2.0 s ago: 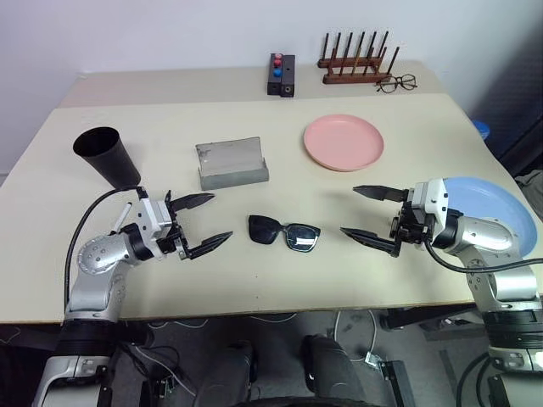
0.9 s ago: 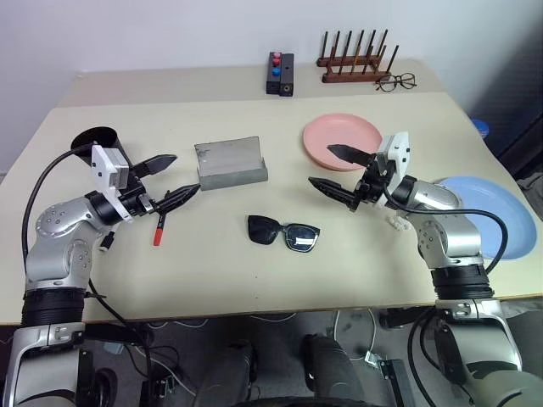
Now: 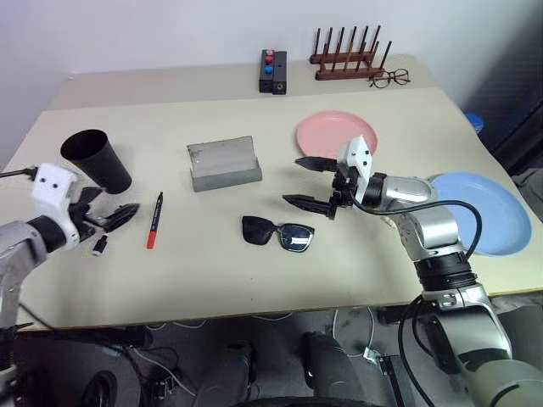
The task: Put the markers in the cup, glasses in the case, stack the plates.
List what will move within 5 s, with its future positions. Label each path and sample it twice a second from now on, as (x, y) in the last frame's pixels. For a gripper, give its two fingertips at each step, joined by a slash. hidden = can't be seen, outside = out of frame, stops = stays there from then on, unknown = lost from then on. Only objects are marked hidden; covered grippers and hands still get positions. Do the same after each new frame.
white marker with black cap: (110, 228) (110, 228) (111, 228) (111, 229) (121, 218) (121, 150) (92, 80) (72, 103) (75, 127) hidden hidden
left gripper: (103, 189)/(140, 205) (76, 209)/(115, 215) (91, 212)/(118, 215) (107, 215)/(120, 215) (122, 205)/(131, 206) (121, 135)/(129, 138) (84, 64)/(93, 65) (59, 89)/(69, 88) (58, 103)/(74, 103) (89, 108)/(121, 113) (122, 132)/(160, 136)
right gripper: (294, 161)/(283, 197) (284, 168)/(276, 207) (288, 171)/(278, 210) (291, 175)/(280, 213) (293, 174)/(282, 212) (294, 172)/(282, 209) (297, 160)/(283, 197) (304, 137)/(287, 174) (303, 139)/(286, 176) (308, 131)/(291, 165) (308, 132)/(292, 164)

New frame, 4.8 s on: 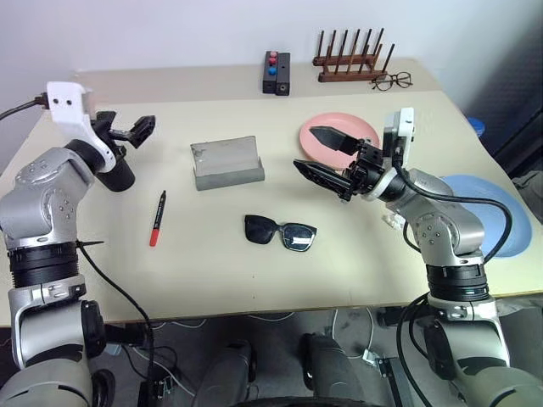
black marker with red cap: (159, 219) (159, 219) (159, 219) (159, 219) (165, 202) (149, 121) (101, 78) (82, 106) (99, 140) (109, 152) (109, 152)
left gripper: (115, 112)/(154, 117) (132, 162)/(168, 164) (146, 201)/(178, 199) (150, 199)/(170, 197) (161, 183)/(170, 183) (142, 97)/(150, 97) (89, 52)/(98, 52) (69, 80)/(81, 79) (72, 88)/(104, 88) (157, 122)/(187, 135) (224, 158)/(238, 173)
right gripper: (309, 129)/(294, 161) (306, 136)/(290, 169) (304, 142)/(288, 176) (305, 144)/(288, 178) (308, 142)/(290, 175) (312, 134)/(293, 168) (313, 131)/(294, 166) (313, 132)/(294, 168) (313, 134)/(294, 169) (326, 143)/(307, 176) (337, 149)/(318, 182)

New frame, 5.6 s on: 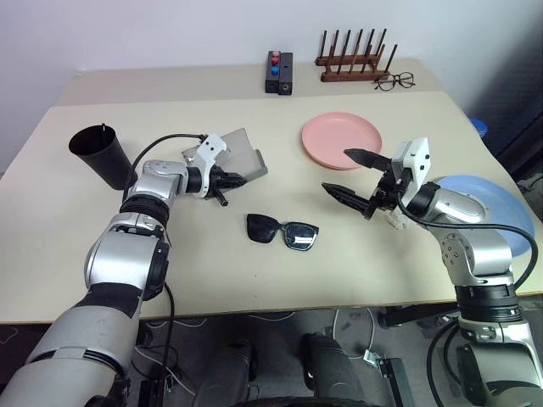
black marker with red cap: (109, 152) (109, 152) (109, 152) (109, 152) (109, 152) (115, 151) (122, 151) (116, 152) (107, 153) stops
gray glasses case: (227, 163) (199, 201) (205, 218) (230, 227) (225, 226) (229, 223) (237, 222) (233, 221) stops
black sunglasses: (281, 232) (281, 232) (281, 232) (280, 232) (279, 228) (285, 226) (293, 226) (290, 225) stops
left gripper: (243, 176)/(247, 181) (206, 213)/(210, 218) (210, 235)/(213, 240) (235, 248)/(237, 254) (232, 244)/(234, 251) (237, 241)/(240, 248) (246, 240)/(249, 247) (245, 232)/(244, 250) (232, 208)/(232, 239) (200, 196)/(204, 231) (193, 192)/(201, 228)
right gripper: (344, 151)/(322, 184) (343, 150)/(321, 183) (341, 151)/(319, 185) (340, 150)/(319, 183) (340, 149)/(319, 183) (339, 149)/(318, 183) (338, 149)/(316, 182) (336, 154)/(315, 185) (329, 176)/(305, 198) (318, 190)/(288, 207) (307, 203)/(277, 216)

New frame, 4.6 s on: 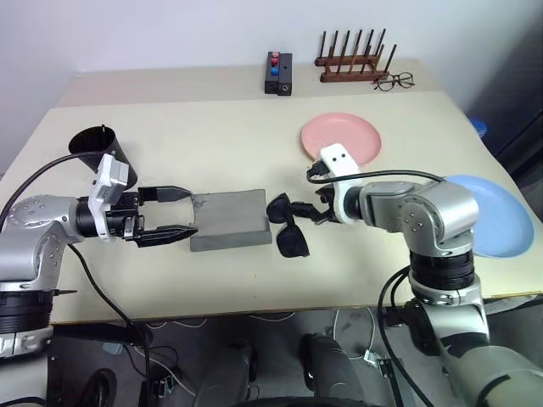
black sunglasses: (287, 225) (286, 225) (286, 225) (300, 209) (317, 192) (319, 196) (319, 197) (318, 197) (320, 195) (317, 190) (312, 184)
left gripper: (193, 193)/(199, 229) (193, 192)/(201, 228) (195, 188)/(204, 226) (194, 182)/(204, 220) (192, 177)/(203, 215) (180, 176)/(193, 212) (182, 179)/(195, 214) stops
right gripper: (316, 192)/(284, 209) (305, 206)/(276, 218) (293, 215)/(283, 223) (300, 199)/(292, 205) (311, 177)/(304, 182) (323, 172)/(300, 181) (327, 182)/(301, 196) (322, 189)/(304, 199) (320, 190)/(308, 197) (317, 185)/(308, 191) (311, 179)/(305, 184)

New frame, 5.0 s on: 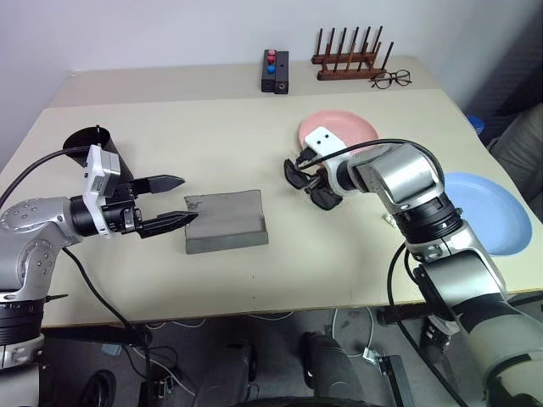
black marker with red cap: (107, 153) (101, 155) (94, 157) (94, 157) (94, 157) (94, 157) (94, 157) (94, 157) (94, 157) (94, 157) hidden
gray glasses case: (227, 221) (224, 223) (221, 225) (221, 225) (223, 225) (234, 226) (245, 227) (251, 229) stops
black sunglasses: (312, 184) (258, 167) (214, 177) (207, 204) (223, 219) (232, 226) (241, 233) (246, 239) (249, 240) (252, 239) (254, 238)
left gripper: (185, 181)/(199, 214) (157, 171)/(172, 204) (133, 189)/(144, 224) (123, 183)/(138, 220) (122, 180)/(139, 216) (125, 177)/(143, 213) (129, 174)/(146, 210) (131, 173)/(149, 209) (133, 174)/(151, 209) (137, 166)/(155, 202) (176, 148)/(197, 178)
right gripper: (311, 179)/(305, 184) (256, 162)/(253, 168) (214, 172)/(212, 179) (208, 200)/(206, 207) (223, 217)/(222, 224) (232, 223)/(231, 230) (241, 228)/(240, 235) (246, 230)/(245, 240) (245, 216)/(244, 242) (248, 188)/(246, 219) (315, 142)/(298, 176)

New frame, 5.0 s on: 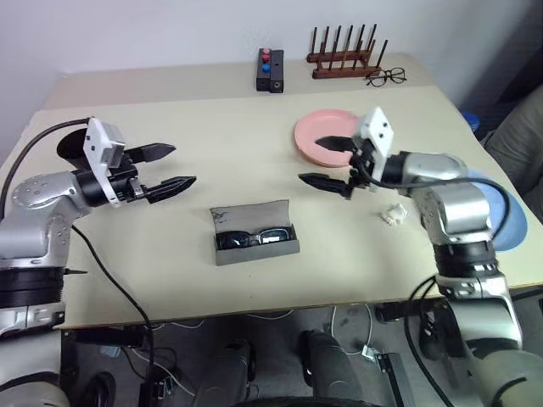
gray glasses case: (254, 232) (256, 232) (258, 234) (259, 239) stops
blue plate: (475, 210) (478, 213) (479, 214) (479, 214) (479, 214) (479, 214) (479, 214) (463, 194) (442, 169) (398, 135) (351, 135)
left gripper: (176, 148)/(197, 178) (225, 175)/(232, 185) (248, 200)/(250, 203) (252, 221)/(253, 224) (254, 228)/(256, 234) (254, 194)/(258, 210) (255, 159)/(260, 186) (257, 156)/(263, 186) (258, 152)/(265, 187) (253, 147)/(264, 183) (245, 145)/(258, 180)
right gripper: (315, 142)/(298, 176) (334, 173)/(318, 211) (339, 181)/(325, 221) (335, 180)/(320, 220) (338, 178)/(322, 216) (371, 169)/(350, 200) (404, 160)/(378, 184) (419, 171)/(399, 188) (415, 170)/(405, 178) (388, 148)/(378, 158) (358, 134)/(339, 155)

